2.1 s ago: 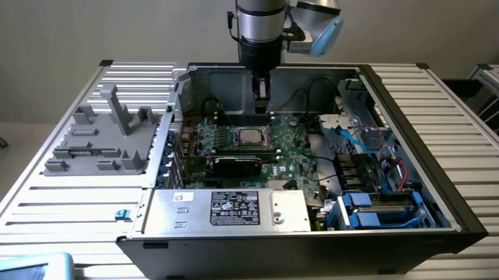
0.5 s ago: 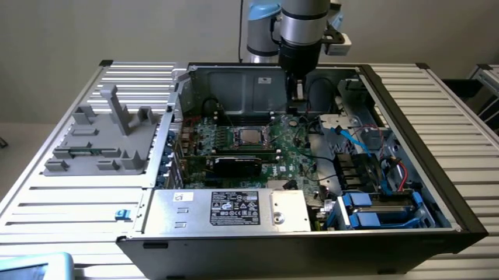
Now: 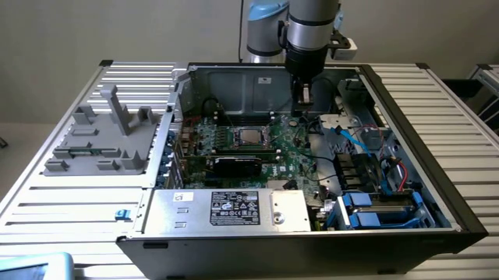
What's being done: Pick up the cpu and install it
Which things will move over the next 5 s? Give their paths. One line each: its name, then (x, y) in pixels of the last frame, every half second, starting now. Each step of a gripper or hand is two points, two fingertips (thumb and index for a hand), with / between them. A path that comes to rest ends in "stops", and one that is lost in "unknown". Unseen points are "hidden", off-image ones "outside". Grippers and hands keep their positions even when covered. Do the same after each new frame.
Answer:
metal CPU socket retention plate: (277, 131) (277, 131) (277, 131) (277, 131) (277, 131) (275, 130) (272, 128) (264, 130) (255, 133) (251, 135) (251, 135)
gripper: (296, 116)/(296, 115) (297, 119)/(297, 118) (296, 121)/(296, 121) (295, 124)/(295, 123) (291, 124)/(291, 124) (288, 124)/(288, 124) (282, 123)/(282, 123) (274, 123)/(274, 123) (266, 123)/(266, 123) (263, 124)/(263, 123) (256, 124)/(256, 124)

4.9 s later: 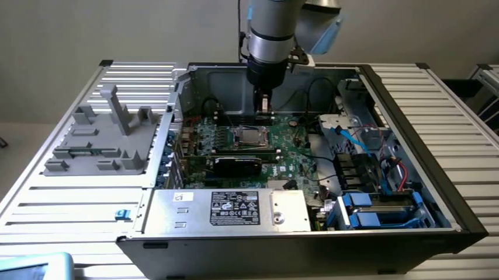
gripper: (258, 124)/(258, 124) (251, 125)/(251, 124) (246, 127)/(246, 127) (243, 129)/(243, 129) (240, 131)/(240, 130) (238, 132)/(238, 131) (237, 132)/(237, 132) stops

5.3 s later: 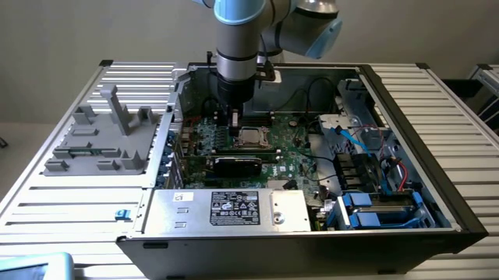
gripper: (234, 135)/(234, 134) (233, 135)/(233, 134) (230, 135)/(230, 134) (226, 134)/(226, 134) (223, 132)/(223, 131) (222, 128)/(222, 128) (221, 125)/(221, 124) (221, 122)/(221, 121) stops

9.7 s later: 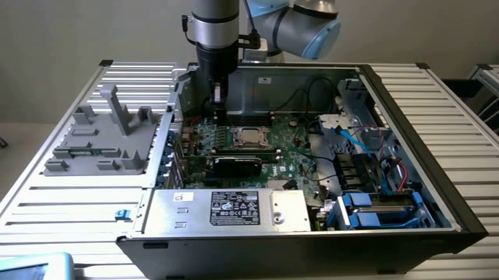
human hand on the left: outside outside outside (62, 37)/(61, 42) (107, 28)/(104, 31) (171, 17)/(167, 21) (248, 5)/(245, 12) (326, 12)/(322, 19) (404, 20)/(399, 26) (482, 27)/(476, 33) outside

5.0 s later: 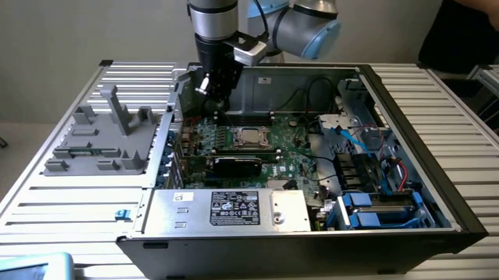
human hand on the left: outside outside outside (498, 28)/(494, 33) (497, 28)/(492, 33) (496, 27)/(490, 33) (456, 35)/(451, 41) (417, 43)/(411, 49) (377, 51)/(371, 57) (338, 58)/(331, 65) outside
human hand on the right: outside outside outside outside outside outside outside outside outside (451, 42)/(458, 44) (372, 38)/(377, 40)

